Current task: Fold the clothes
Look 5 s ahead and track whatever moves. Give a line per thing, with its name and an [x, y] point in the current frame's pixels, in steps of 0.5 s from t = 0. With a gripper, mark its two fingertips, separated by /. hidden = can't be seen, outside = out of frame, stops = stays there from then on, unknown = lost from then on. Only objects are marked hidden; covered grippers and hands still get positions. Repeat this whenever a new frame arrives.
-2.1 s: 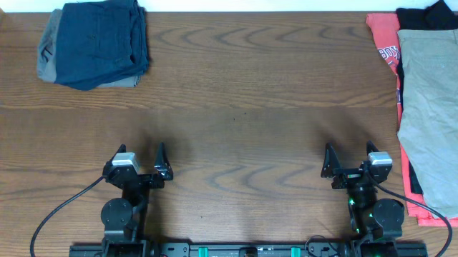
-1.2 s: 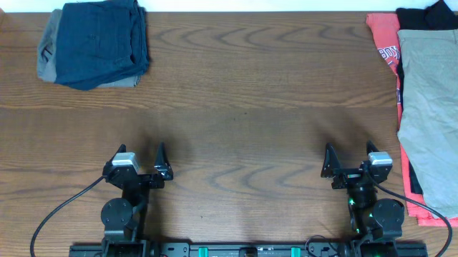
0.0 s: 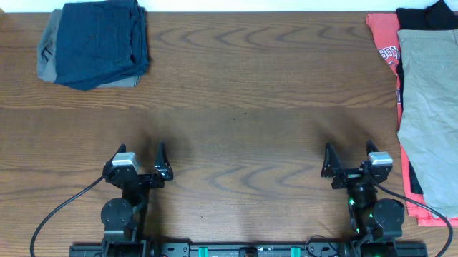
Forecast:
robot's right gripper: [328, 143]/[366, 142] [319, 144]/[339, 142] [335, 135]/[361, 125] [341, 58]/[385, 60] [393, 30]/[441, 33] [403, 38]/[445, 33] [397, 60]/[432, 52] [405, 67]/[439, 60] [404, 66]/[439, 62] [402, 56]/[440, 51] [405, 65]/[441, 62]

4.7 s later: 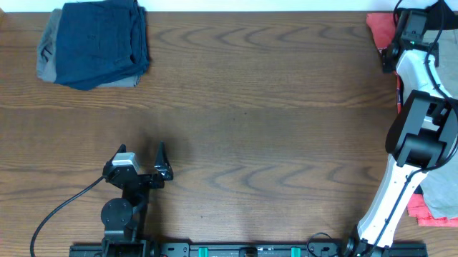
khaki shorts: [434, 121] [434, 121] [434, 121] [434, 121] [434, 121] [434, 121] [440, 126] [414, 117] [377, 108] [328, 115] [280, 122]
robot's right gripper: [401, 62]/[438, 57] [404, 66]/[440, 63] [404, 57]/[442, 55] [411, 60]/[444, 59] [422, 59]/[428, 59] [425, 60]/[425, 60] [448, 44]/[448, 44] [409, 32]/[409, 32] [313, 41]/[313, 41] [213, 88]/[213, 88] [184, 134]/[205, 121]

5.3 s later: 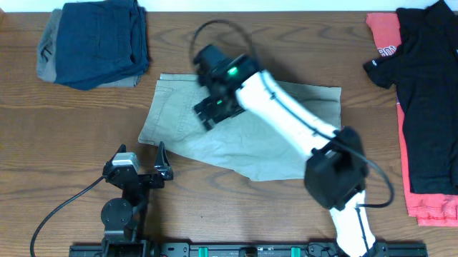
khaki shorts: [250, 126] [250, 126] [250, 126] [250, 126] [250, 126] [250, 126] [254, 123] [259, 119] [263, 115] stops
robot's right gripper: [208, 124]/[239, 110] [308, 90]/[345, 93] [330, 96]/[361, 101] [328, 106]/[350, 109] [332, 106]/[343, 108] [337, 106]/[337, 106] [340, 95]/[340, 95] [348, 79]/[348, 79] [349, 63]/[349, 63] [340, 66]/[351, 68] [323, 79]/[357, 84]

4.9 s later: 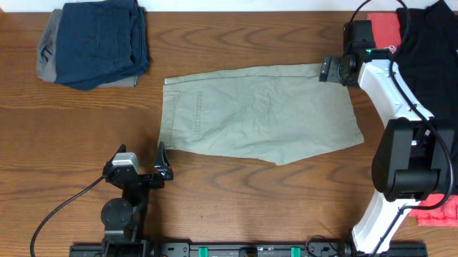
robot's left gripper: [124, 144]/[158, 143] [124, 144]/[158, 143] [124, 144]/[158, 143] [124, 144]/[158, 143] [124, 144]/[158, 143] [126, 145]/[158, 142] [147, 142]/[174, 147] [147, 110]/[179, 110] [151, 99]/[181, 97] [156, 117]/[181, 109] [168, 118]/[191, 110]
robot's right gripper: [327, 74]/[360, 80] [320, 93]/[354, 99] [318, 104]/[352, 110] [329, 94]/[364, 99] [358, 90]/[393, 99] [354, 90]/[388, 101] stops

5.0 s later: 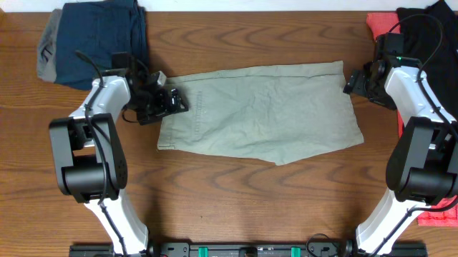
khaki shorts: [264, 113] [275, 114] [253, 121] [230, 125] [227, 129] stops
robot's left gripper: [168, 118]/[191, 110] [188, 125]/[190, 124] [165, 136]/[166, 136] [145, 134]/[146, 134] [136, 145]/[147, 142] [125, 143]/[156, 134] [131, 144]/[161, 133] [133, 140]/[163, 128] stops
robot's right gripper: [353, 90]/[387, 101] [353, 90]/[387, 101] [353, 90]/[387, 102] [353, 90]/[387, 101] [353, 90]/[387, 102] [353, 90]/[387, 101] [353, 90]/[387, 101] [315, 77]/[342, 88] [268, 79]/[299, 74] [282, 77]/[315, 73] [283, 84]/[308, 81]

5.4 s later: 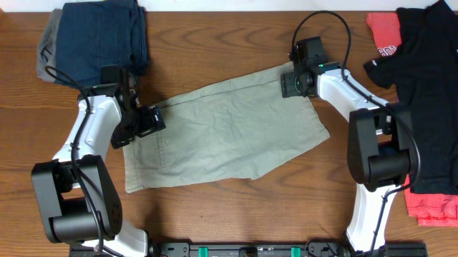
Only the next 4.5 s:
khaki shorts: [225, 130] [225, 130] [227, 128] [230, 123] stops
robot's right gripper: [284, 88]/[304, 86] [293, 86]/[293, 86] [296, 81]/[296, 81] [294, 61]/[294, 61] [291, 51]/[291, 51] [278, 64]/[310, 63] [301, 84]/[335, 85] [318, 88]/[333, 92] [314, 93]/[326, 96] [314, 100]/[328, 104]

